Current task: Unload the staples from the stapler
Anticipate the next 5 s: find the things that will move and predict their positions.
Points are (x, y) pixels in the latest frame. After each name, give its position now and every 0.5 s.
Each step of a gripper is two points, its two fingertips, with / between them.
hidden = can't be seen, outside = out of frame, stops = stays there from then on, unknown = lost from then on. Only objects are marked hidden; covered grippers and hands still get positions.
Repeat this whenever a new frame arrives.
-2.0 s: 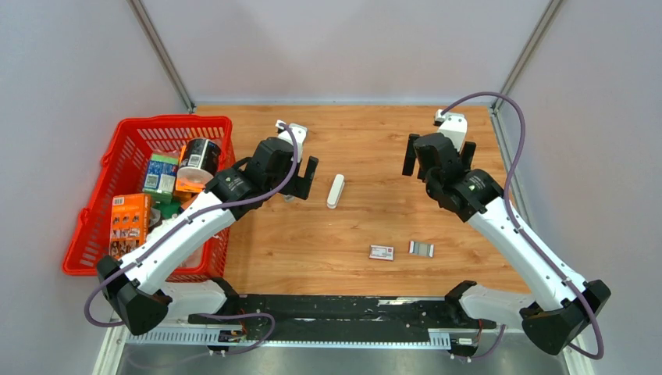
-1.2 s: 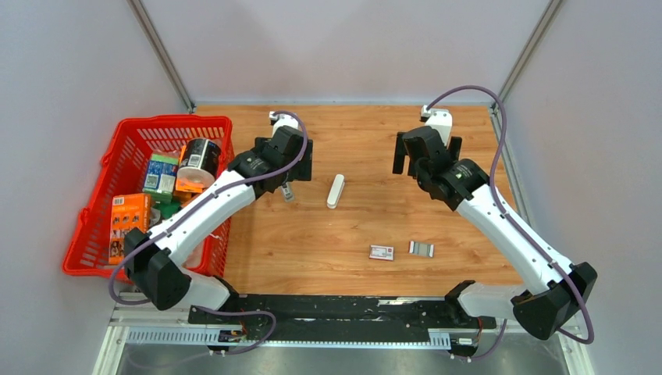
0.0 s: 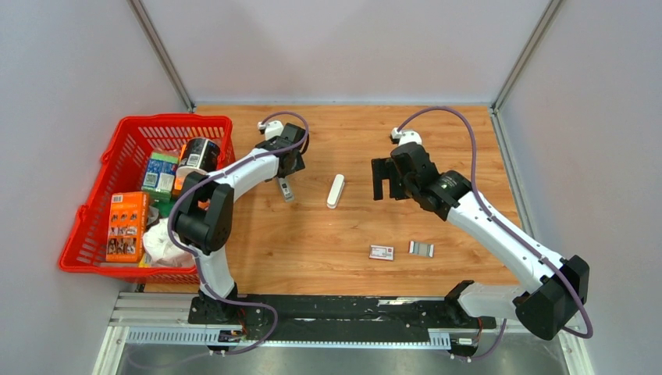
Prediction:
black and grey stapler: (283, 183) (283, 183) (283, 183) (285, 184) (291, 188) (304, 208) (318, 233) (327, 247) (338, 254) stops
robot's left gripper: (269, 174)/(290, 166) (269, 170)/(284, 164) (271, 169)/(284, 163) (275, 168)/(281, 165) (286, 172)/(292, 171) (309, 186)/(315, 187) (333, 215)/(337, 220) (338, 238)/(340, 245) (351, 249)/(351, 257) (354, 248)/(353, 256) (353, 243)/(352, 252)
robot's right gripper: (376, 187)/(409, 183) (374, 189)/(406, 184) (373, 191)/(405, 185) (372, 192)/(404, 186) (373, 193)/(405, 187) (380, 197)/(413, 189) (386, 203)/(419, 194) (380, 228)/(408, 214) (372, 245)/(392, 225) (370, 256)/(381, 230) (364, 267)/(370, 237)

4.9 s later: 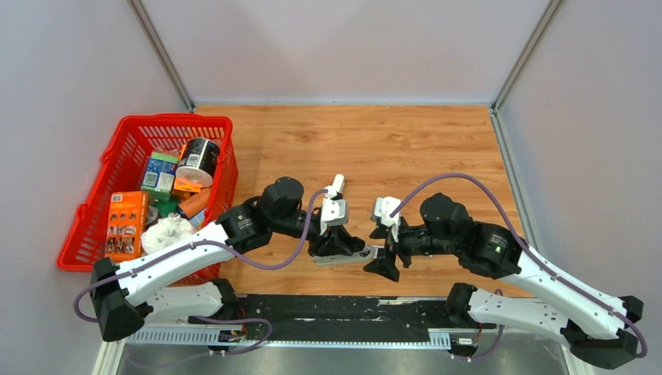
black and grey stapler: (342, 252) (339, 252) (336, 252) (332, 252) (324, 242) (325, 228) (326, 222) (323, 223) (321, 222) stops
robot's left gripper: (353, 244)/(353, 252) (351, 245)/(350, 253) (350, 247)/(350, 256) (345, 241)/(345, 250) (343, 222)/(344, 232) (342, 199)/(344, 210) (346, 194)/(347, 204) (342, 196)/(345, 206) (341, 196)/(344, 205) (337, 191)/(341, 198) (335, 188)/(341, 194)
robot's right gripper: (364, 267)/(370, 237) (360, 262)/(363, 240) (358, 256)/(359, 251) (360, 263)/(361, 258) (348, 260)/(349, 256) (329, 262)/(329, 262) (329, 262)/(329, 262) (350, 250)/(350, 250) (345, 226)/(345, 226) (333, 224)/(333, 224) (325, 227)/(325, 227)

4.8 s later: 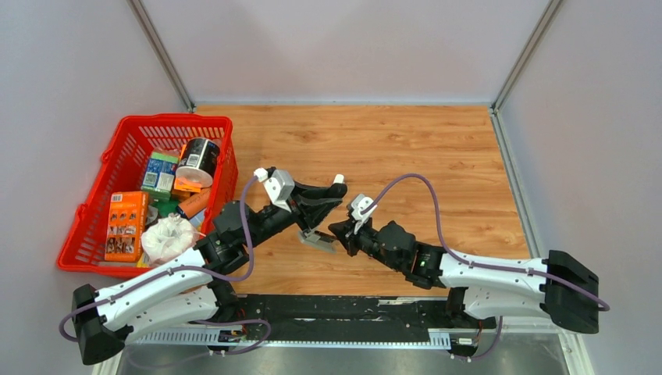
black and grey stapler: (320, 220) (316, 221) (312, 224) (307, 228) (304, 231) (302, 235) (303, 233) (307, 225) (311, 214) (319, 206) (327, 209)
robot's left gripper: (336, 189)/(341, 196) (333, 187)/(339, 193) (326, 196)/(332, 200) (320, 194)/(327, 199) (325, 198)/(331, 203) (326, 197)/(332, 201) (325, 197)/(331, 201) (324, 198)/(330, 203) (320, 190)/(326, 196) (328, 186)/(333, 191) (338, 193)/(343, 199)
robot's right gripper: (329, 226)/(329, 226) (322, 234)/(322, 233) (314, 240)/(314, 240) (305, 243)/(305, 242) (300, 250)/(300, 250) (296, 255)/(296, 255) (295, 255)/(295, 255) (309, 237)/(309, 237) (333, 231)/(333, 231) (342, 228)/(342, 228) (344, 212)/(345, 211)

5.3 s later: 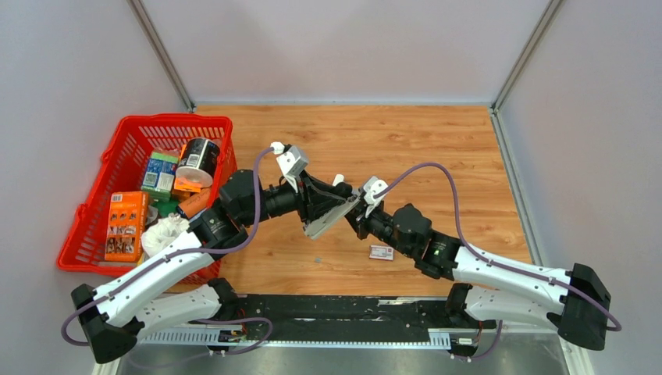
black and grey stapler: (331, 211) (335, 204) (338, 209) (335, 211) (318, 207) (294, 190) (286, 191) (289, 199) (293, 196) stops
robot's left gripper: (342, 192)/(346, 199) (348, 183)/(351, 189) (368, 197)/(370, 203) (364, 198)/(366, 205) (330, 186)/(336, 191) (298, 161)/(306, 163) (287, 168)/(294, 169) (288, 183)/(295, 183) (291, 183)/(298, 183) (294, 180)/(301, 180) (296, 181)/(304, 181)
robot's right gripper: (338, 208)/(338, 208) (331, 204)/(331, 203) (324, 228)/(324, 228) (330, 231)/(330, 230) (347, 215)/(347, 214) (348, 219)/(348, 219) (348, 222)/(348, 222) (346, 225)/(346, 225) (343, 227)/(343, 226) (342, 227)/(342, 227) (343, 227)/(349, 219)

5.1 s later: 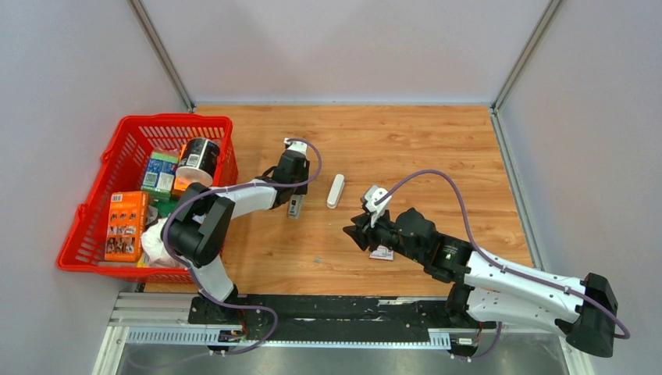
black and grey stapler: (298, 197) (298, 197) (298, 197) (298, 197) (299, 190) (300, 177) stops
robot's left gripper: (295, 182)/(304, 183) (286, 179)/(307, 182) (291, 209)/(291, 209) (295, 223)/(295, 223) (299, 203)/(299, 203) (302, 187)/(302, 187) (306, 171)/(324, 176) (323, 159)/(337, 162) (314, 158)/(334, 162) (312, 169)/(334, 174) (321, 173)/(342, 179)
robot's right gripper: (344, 228)/(351, 219) (346, 230)/(354, 220) (345, 230)/(354, 220) (344, 231)/(353, 221) (345, 230)/(354, 220) (351, 227)/(364, 215) (357, 219)/(384, 204) (367, 211)/(398, 200) stops

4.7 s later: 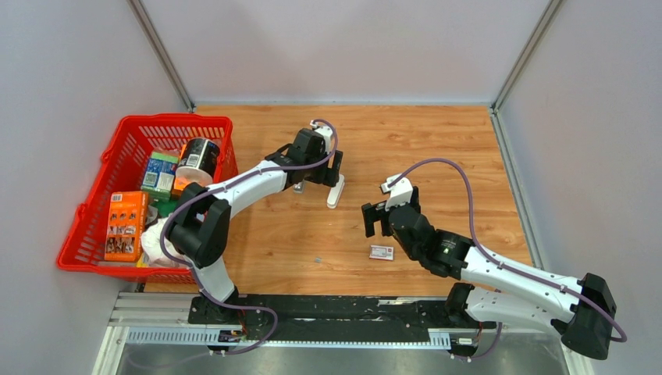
white stapler: (335, 191) (335, 191) (335, 191) (334, 190) (335, 193) (345, 200) (356, 217) (359, 233) (359, 239) stops
robot's left gripper: (316, 173)/(337, 179) (327, 171)/(347, 178) (326, 178)/(345, 185) (332, 182)/(342, 186) (336, 185)/(340, 186) (351, 190)/(356, 194) (364, 209)/(365, 214) (371, 227)/(370, 232) (371, 233)/(369, 239) stops
robot's right gripper: (365, 212)/(396, 201) (365, 213)/(396, 202) (364, 213)/(395, 202) (363, 213)/(394, 202) (362, 215)/(393, 203) (362, 215)/(392, 201) (370, 228)/(388, 211) (372, 234)/(383, 219) (373, 240)/(380, 227) (373, 242)/(378, 233) (372, 246)/(376, 237)

